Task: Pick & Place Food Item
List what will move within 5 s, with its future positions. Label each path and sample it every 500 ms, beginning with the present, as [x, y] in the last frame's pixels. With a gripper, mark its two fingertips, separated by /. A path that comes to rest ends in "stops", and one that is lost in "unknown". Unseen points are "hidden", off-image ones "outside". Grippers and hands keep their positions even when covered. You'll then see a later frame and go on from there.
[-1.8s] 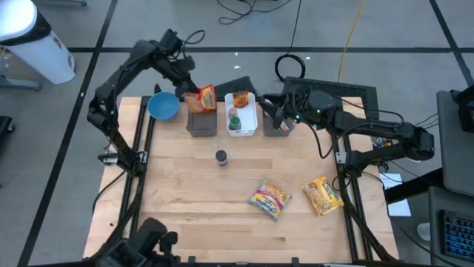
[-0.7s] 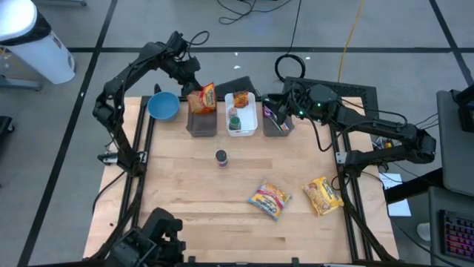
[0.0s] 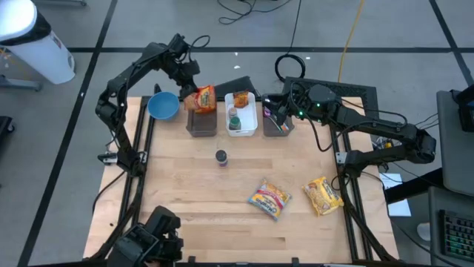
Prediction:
robot's left gripper: [198, 93]/[198, 93] [201, 91]/[201, 91] [202, 98]/[202, 98] [205, 95]/[205, 95] [205, 96]/[205, 96] [205, 101]/[205, 101] [205, 98]/[206, 100] [205, 83]/[208, 88] [213, 64]/[217, 69] [217, 83]/[219, 89] [213, 120]/[213, 127]
robot's right gripper: [263, 102]/[268, 97] [263, 102]/[268, 97] [263, 102]/[268, 97] [263, 105]/[268, 100] [264, 99]/[269, 95] [265, 98]/[270, 93] [266, 95]/[271, 91] [267, 94]/[272, 90] [267, 93]/[272, 88] [264, 100]/[267, 94] [263, 109]/[264, 102]

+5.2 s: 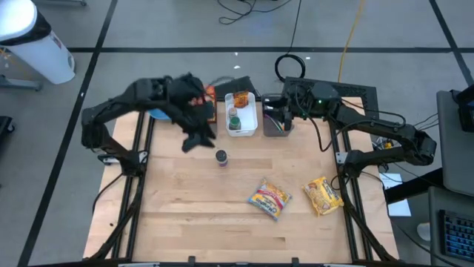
robot's left gripper: [215, 138]/[214, 146] [208, 162]/[206, 170] [205, 153]/[204, 161] [221, 179]/[220, 183] [235, 205]/[237, 207] [237, 205]/[241, 206] [245, 201]/[250, 202] [247, 198]/[253, 200] [247, 197]/[253, 200] [248, 201]/[254, 203] [251, 200]/[256, 201]
robot's right gripper: [263, 111]/[264, 104] [254, 121]/[257, 115] [254, 139]/[258, 132] [268, 176]/[269, 166] [290, 196]/[290, 185] [295, 194]/[295, 182] stops

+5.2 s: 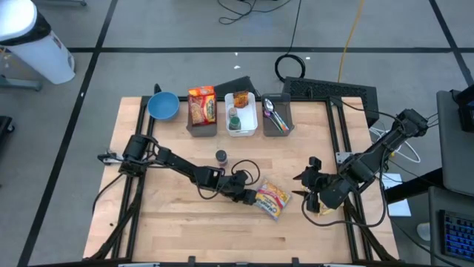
blue-edged ramen packet: [270, 200] [270, 200] [270, 200] [269, 200] [264, 184] [258, 172] [255, 178] [252, 181] [253, 180] stops
robot's left gripper: [250, 200]/[256, 201] [253, 200]/[254, 200] [254, 202]/[254, 202] [255, 204]/[255, 204] [253, 181]/[253, 181] [252, 168]/[252, 168] [250, 177]/[250, 177] [250, 179]/[250, 179] [251, 183]/[251, 183] [252, 180]/[252, 180] [251, 176]/[251, 176]
robot's right gripper: [293, 191]/[294, 180] [293, 191]/[294, 180] [288, 199]/[289, 188] [286, 197]/[286, 186] [287, 187]/[287, 176] [282, 180]/[281, 169] [277, 173]/[275, 163] [268, 175]/[265, 165] [263, 172]/[261, 162] [267, 177]/[262, 168] [266, 176]/[262, 168]

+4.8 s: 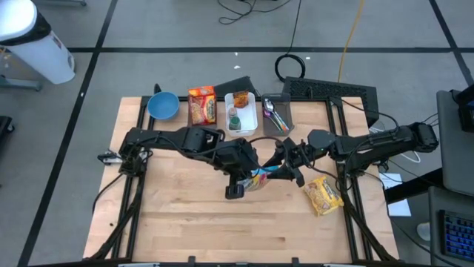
robot's left gripper: [252, 177]/[252, 177] [249, 174]/[249, 174] [250, 171]/[250, 171] [251, 171]/[251, 171] [251, 170]/[251, 171] [254, 169]/[254, 174] [262, 159]/[263, 169] [260, 158]/[261, 169] [262, 164]/[263, 174] [263, 165]/[263, 171] [263, 168]/[263, 170]

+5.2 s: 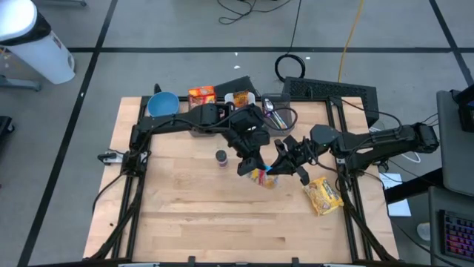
blue-edged ramen packet: [261, 177] [262, 176] [258, 167] [239, 144] [207, 107] [203, 101] [201, 110] stops
robot's left gripper: [264, 169]/[264, 169] [265, 169]/[265, 169] [260, 164]/[260, 164] [241, 136]/[241, 136] [209, 99]/[209, 99] [204, 88]/[204, 88] [200, 98]/[200, 98] stops
robot's right gripper: [267, 173]/[267, 173] [267, 173]/[266, 172] [271, 165]/[266, 158] [276, 150]/[271, 142] [272, 140]/[270, 132] [270, 130]/[271, 123] [270, 127]/[271, 121] stops

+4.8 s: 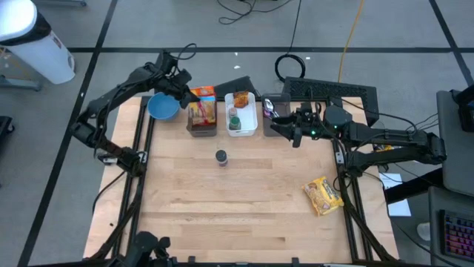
robot's left gripper: [200, 101]/[200, 101] [202, 102]/[202, 102] [203, 104]/[203, 104] [201, 103]/[201, 103] [200, 102]/[201, 104] [198, 87]/[200, 90] [200, 96]/[201, 99] [183, 117]/[184, 121] [188, 141]/[190, 145] [199, 155]/[201, 160] [201, 155]/[203, 162]
robot's right gripper: [270, 125]/[272, 120] [270, 125]/[272, 120] [270, 124]/[272, 119] [270, 124]/[272, 119] [270, 124]/[272, 119] [270, 124]/[272, 119] [269, 129]/[270, 124] [254, 140]/[256, 134] [247, 145]/[247, 140] [246, 142]/[247, 137] [247, 136]/[248, 132]

